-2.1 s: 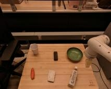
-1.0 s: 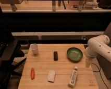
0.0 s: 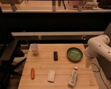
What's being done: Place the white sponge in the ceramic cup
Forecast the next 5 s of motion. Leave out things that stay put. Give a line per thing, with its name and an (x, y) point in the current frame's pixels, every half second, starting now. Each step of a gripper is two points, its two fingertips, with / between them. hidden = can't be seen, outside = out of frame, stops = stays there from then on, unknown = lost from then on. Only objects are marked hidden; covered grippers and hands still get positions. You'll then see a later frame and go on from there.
robot's right gripper: (87, 66)/(84, 53) (86, 67)/(82, 54) (82, 68)/(77, 55) (77, 70)/(72, 57) (74, 72)/(67, 60) (72, 74)/(64, 62) (69, 75)/(61, 64) (68, 76)/(59, 66) (65, 78)/(55, 68) (64, 80)/(54, 70) (63, 81)/(53, 71)

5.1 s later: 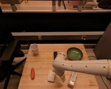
white sponge: (52, 76) (52, 76) (52, 76) (52, 76) (52, 76) (53, 77) (54, 78) (55, 79) stops
robot's right gripper: (63, 81)/(53, 72) (62, 81)/(52, 72) (62, 81)/(52, 72) (62, 81)/(52, 72) (61, 81)/(51, 72) (60, 80)/(51, 72) (58, 79)/(53, 74) (56, 75)/(56, 74) (58, 75)/(55, 72) (61, 78)/(52, 70) (59, 77)/(54, 72)

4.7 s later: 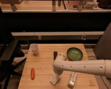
white sponge: (55, 80) (55, 80) (55, 80) (55, 80) (55, 80) (55, 80) (55, 80) (55, 80) (55, 80) (55, 77) (55, 75)
robot's right gripper: (60, 77)/(53, 71) (59, 76)/(54, 72) (59, 74)/(55, 70) (62, 77)/(53, 69) (63, 79)/(52, 70) (63, 80)/(53, 71) (62, 80)/(52, 72) (62, 80)/(52, 72) (60, 78)/(54, 72) (58, 75)/(56, 74) (58, 72)/(57, 72)

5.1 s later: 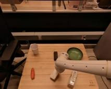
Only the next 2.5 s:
white sponge: (55, 74) (56, 72) (56, 69) (56, 67) (56, 64) (55, 63)
robot's right gripper: (58, 72)/(57, 71) (59, 70)/(58, 69) (59, 68)/(59, 67) (59, 65)/(59, 64) (59, 62)/(58, 62) (58, 60)/(57, 60)

